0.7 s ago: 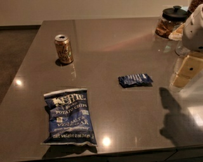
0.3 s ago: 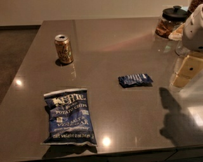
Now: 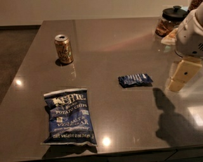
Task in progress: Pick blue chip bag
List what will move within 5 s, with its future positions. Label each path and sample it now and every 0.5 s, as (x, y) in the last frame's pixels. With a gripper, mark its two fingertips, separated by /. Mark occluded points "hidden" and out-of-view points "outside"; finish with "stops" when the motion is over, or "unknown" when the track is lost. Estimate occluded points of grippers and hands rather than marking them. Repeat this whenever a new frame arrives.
robot gripper: (161, 42)/(170, 96) (145, 52)/(161, 106) (137, 57)/(156, 111) (129, 59)/(149, 116) (111, 65)/(135, 125) (92, 73)/(116, 138) (81, 83)/(102, 147) (75, 91)/(98, 153) (70, 101)/(92, 156) (66, 110)/(84, 152) (70, 119)/(80, 144)

